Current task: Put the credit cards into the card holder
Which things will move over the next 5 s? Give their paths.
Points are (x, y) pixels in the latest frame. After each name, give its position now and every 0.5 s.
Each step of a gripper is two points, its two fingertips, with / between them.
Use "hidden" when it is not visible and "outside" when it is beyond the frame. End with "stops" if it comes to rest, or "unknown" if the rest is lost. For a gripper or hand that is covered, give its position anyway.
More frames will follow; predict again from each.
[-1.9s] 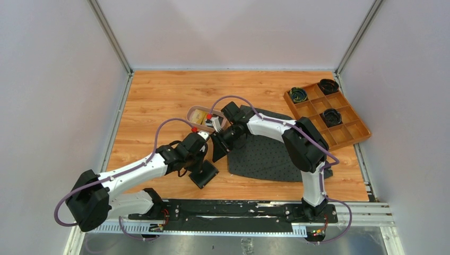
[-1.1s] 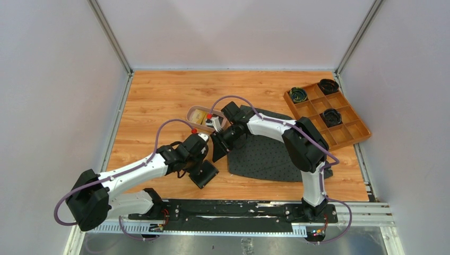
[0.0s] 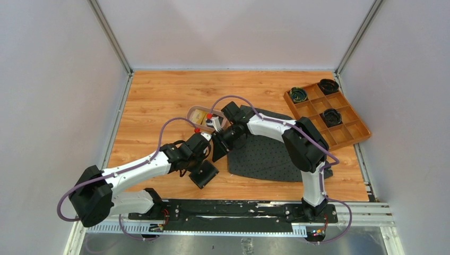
robot's left gripper: (197, 167)/(197, 167) (200, 168)/(200, 168) (202, 170)/(202, 171) (204, 173)/(204, 173) (204, 174)/(204, 174) (204, 175)/(204, 175) (204, 175)/(204, 175) (204, 175)/(204, 175) (204, 175)/(204, 175) (202, 174)/(207, 176) (198, 166)/(206, 170)
robot's right gripper: (213, 161)/(215, 159) (211, 167)/(212, 167) (210, 169)/(210, 169) (210, 169)/(210, 169) (210, 169)/(210, 169) (209, 169)/(209, 169) (204, 168)/(207, 169) (204, 169)/(206, 170) stops

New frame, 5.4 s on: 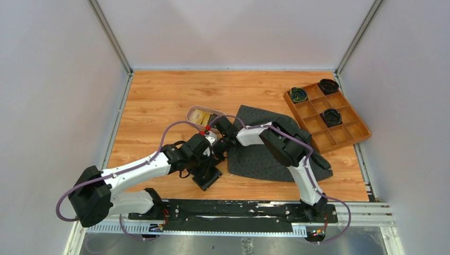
black card holder: (207, 178) (209, 176) (210, 175) (210, 175) (210, 175) (210, 175) (213, 173) (218, 169) stops
robot's left gripper: (202, 172)/(209, 175) (202, 171)/(206, 173) (197, 159)/(213, 166) (197, 166)/(212, 167) (199, 171)/(207, 170) (197, 180)/(199, 180) (204, 181)/(206, 180) (209, 173)/(213, 172) (200, 155)/(216, 161) (210, 153)/(220, 161) (214, 154)/(220, 160)
robot's right gripper: (203, 170)/(203, 170) (203, 170)/(204, 170) (211, 159)/(215, 160) (226, 141)/(228, 138) (238, 160)/(235, 145) (240, 168)/(235, 152) (237, 174)/(231, 159) (232, 177)/(229, 169) (228, 170)/(228, 168) stops

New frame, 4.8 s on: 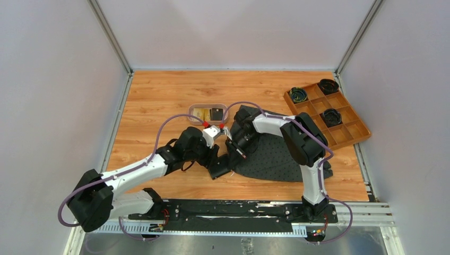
robot's left gripper: (212, 154)/(219, 160) (215, 156)/(220, 161) (215, 156)/(219, 160) (217, 158)/(217, 158) (217, 161)/(217, 161) (215, 165)/(215, 165) (216, 164)/(216, 164) (217, 164)/(217, 164) (217, 164)/(217, 164) (217, 164)/(217, 164) (213, 169)/(213, 169)
robot's right gripper: (229, 169)/(229, 168) (230, 169)/(230, 169) (229, 169)/(230, 169) (229, 169)/(229, 168) (228, 167)/(228, 167) (226, 167)/(226, 167) (226, 167)/(226, 167) (226, 167)/(226, 167) (225, 166)/(225, 166) (223, 164)/(223, 164) (220, 162)/(220, 162)

